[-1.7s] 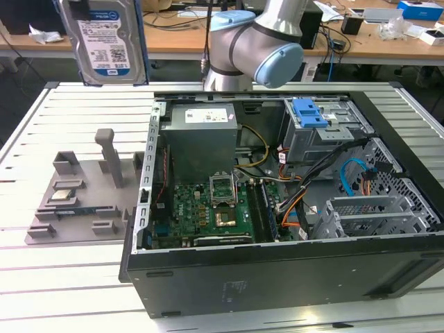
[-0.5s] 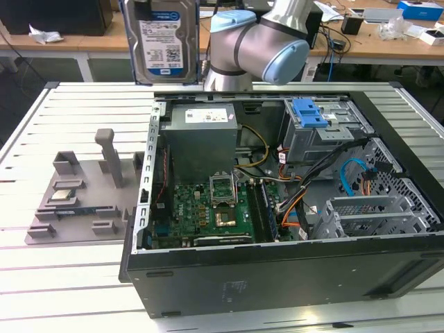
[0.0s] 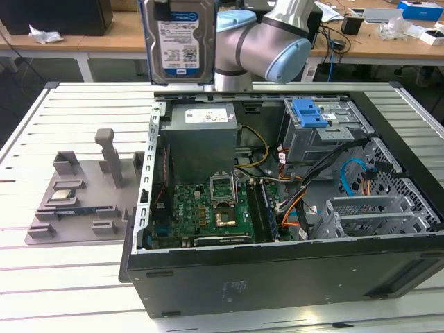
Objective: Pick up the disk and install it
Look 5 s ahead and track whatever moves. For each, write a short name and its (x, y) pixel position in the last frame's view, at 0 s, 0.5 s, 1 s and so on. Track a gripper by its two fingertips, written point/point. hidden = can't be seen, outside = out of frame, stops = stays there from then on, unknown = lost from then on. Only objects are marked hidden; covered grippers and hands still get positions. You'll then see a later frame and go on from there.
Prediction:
hard disk in blue caddy: (180, 40) (201, 41) (216, 42) (227, 44) (233, 47) (238, 51) (242, 55) (244, 58) (247, 63) (249, 66) (252, 71)
gripper: (162, 12)/(161, 19) (187, 12)/(187, 19) (204, 13)/(204, 20) (212, 16)/(213, 23) (216, 19)/(217, 27) (221, 24)/(222, 32) (224, 29)/(226, 37) (226, 31)/(228, 40) (228, 36)/(230, 45) (230, 40)/(233, 50) (232, 45)/(235, 55)

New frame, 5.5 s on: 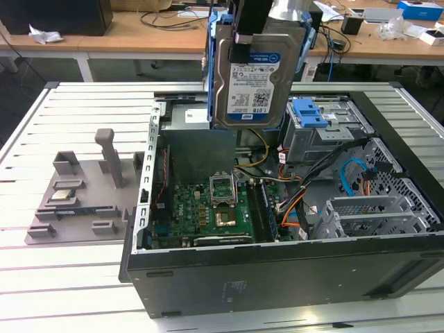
hard disk in blue caddy: (255, 77) (257, 84) (260, 91) (263, 97) (267, 107) (271, 116) (280, 123) (300, 128) (319, 134) (339, 139) (358, 143)
gripper: (234, 50)/(237, 60) (236, 56)/(239, 68) (238, 63)/(241, 75) (240, 70)/(244, 83) (243, 78)/(247, 92) (245, 86)/(249, 101) (249, 97)/(253, 114) (262, 111)/(268, 130) (297, 112)/(306, 131) (316, 112)/(325, 131) (333, 112)/(344, 131)

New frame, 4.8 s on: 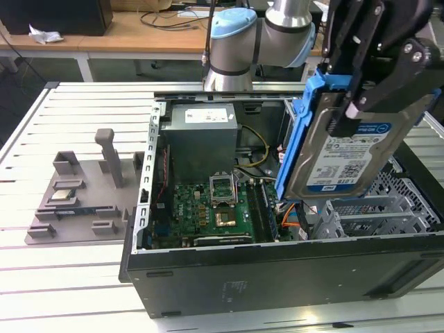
hard disk in blue caddy: (350, 142) (369, 143) (387, 144) (405, 145) (411, 148) (413, 151) (413, 150) (412, 150) (410, 157) (408, 161) (405, 163)
gripper: (326, 112)/(337, 131) (350, 113)/(362, 131) (372, 113)/(386, 131) (394, 116)/(409, 134) (403, 122)/(417, 140) (403, 123)/(418, 140) (403, 123)/(418, 141) (401, 120)/(415, 138) (400, 127)/(413, 145) (395, 135)/(408, 152) (391, 139)/(404, 156)

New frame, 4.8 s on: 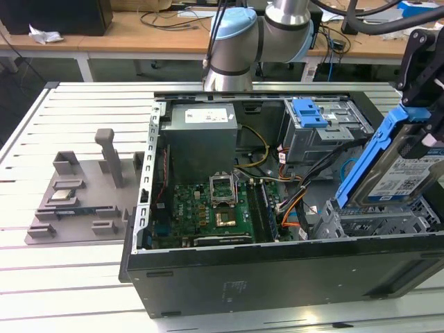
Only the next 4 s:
hard disk in blue caddy: (407, 162) (404, 165) (400, 170) (397, 174) (395, 176) (393, 179) (390, 182) (378, 199) (358, 224)
gripper: (393, 137)/(405, 154) (390, 140)/(402, 157) (387, 145)/(398, 162) (383, 151)/(394, 168) (381, 153)/(392, 170) (379, 156)/(390, 173) (375, 162)/(386, 179) (374, 165)/(384, 182) (373, 163)/(385, 184)

